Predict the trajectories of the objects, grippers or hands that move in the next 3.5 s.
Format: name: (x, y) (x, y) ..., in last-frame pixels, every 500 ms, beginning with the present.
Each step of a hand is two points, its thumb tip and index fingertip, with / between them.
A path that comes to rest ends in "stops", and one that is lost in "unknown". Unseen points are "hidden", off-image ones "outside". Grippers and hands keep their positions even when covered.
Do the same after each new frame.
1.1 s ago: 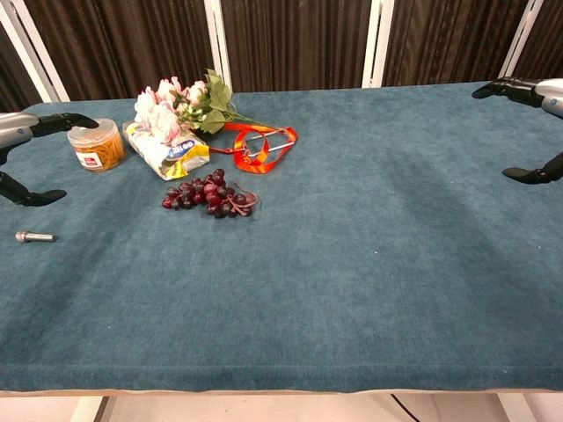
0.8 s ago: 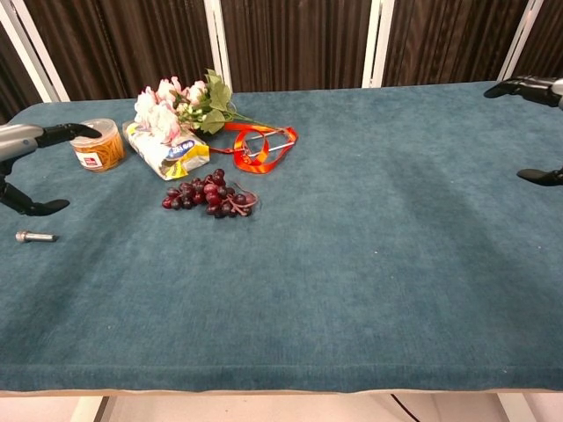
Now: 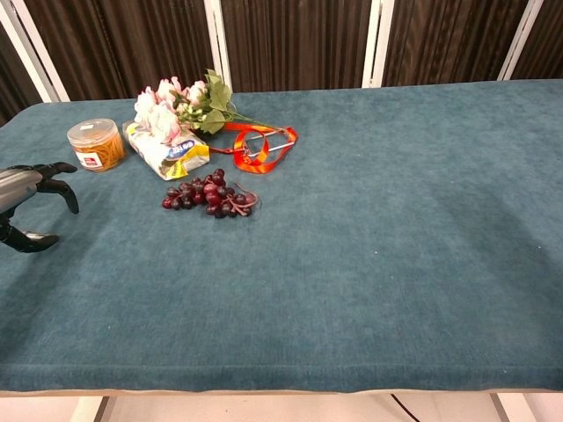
silver metal bolt: (35, 236) (35, 236) (35, 236) (33, 238) (40, 233) (55, 225) (51, 222) (54, 220)
left robot hand: (58, 238)/(77, 212) (53, 241)/(64, 224) (50, 245)/(56, 234) (47, 244)/(48, 234) (49, 236)/(48, 227) (54, 224)/(54, 215) (49, 222)/(48, 213) (50, 215)/(69, 188)

